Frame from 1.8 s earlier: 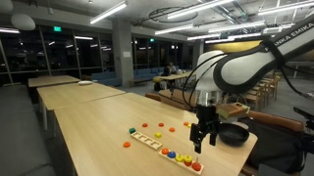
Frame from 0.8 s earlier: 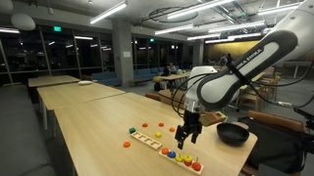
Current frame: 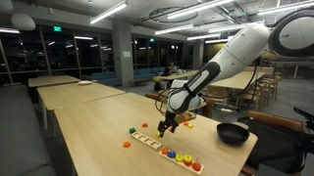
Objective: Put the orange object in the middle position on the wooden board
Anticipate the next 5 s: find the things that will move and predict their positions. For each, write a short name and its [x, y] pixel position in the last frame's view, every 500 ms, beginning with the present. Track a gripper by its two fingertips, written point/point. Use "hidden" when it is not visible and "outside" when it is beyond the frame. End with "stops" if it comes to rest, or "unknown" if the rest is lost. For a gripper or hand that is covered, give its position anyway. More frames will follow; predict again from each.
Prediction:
gripper: [172, 133]/[162, 137] [168, 123]/[159, 127] [172, 121]/[163, 126] [176, 124]/[166, 129] [179, 125]/[169, 129] [176, 127]/[165, 129] [175, 127]/[164, 129] [175, 125]/[164, 127] [174, 125]/[164, 127] [176, 125]/[166, 127] [178, 127]/[167, 129]

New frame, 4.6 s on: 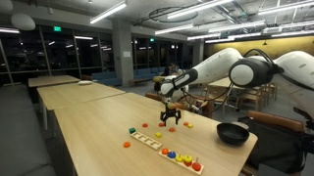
orange ring: [172, 130] [172, 130] [172, 130] [172, 130] [170, 129] [168, 126] [167, 132] [169, 137] [175, 144] [180, 150] [183, 154]
gripper: [177, 125]/[166, 127] [178, 128]/[167, 130] [177, 129]/[167, 131] [175, 130]/[170, 131] [173, 129]/[168, 130] [170, 126]/[165, 127] [169, 132]/[164, 134] [171, 136]/[165, 138] [178, 143]/[171, 145] [183, 150]/[177, 152] [186, 154]/[179, 157]

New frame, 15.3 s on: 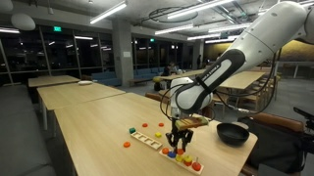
gripper: [183, 151]/[176, 153] [183, 152]/[176, 154] [185, 153]/[177, 156] [193, 155]/[177, 159] [194, 154]/[177, 158] [192, 146]/[176, 149] [195, 143]/[179, 145] [197, 144]/[181, 148] [198, 145]/[182, 149] [199, 147]/[183, 151] [200, 148]/[184, 153]

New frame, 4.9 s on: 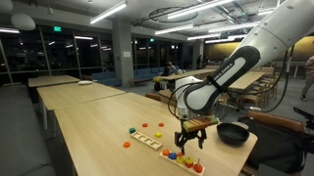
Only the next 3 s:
gripper: [200, 148]/[184, 153] [203, 151]/[187, 156] [205, 152]/[189, 158] [200, 136]/[184, 139] [193, 121]/[179, 123] [202, 106]/[190, 108] [212, 101]/[202, 102]

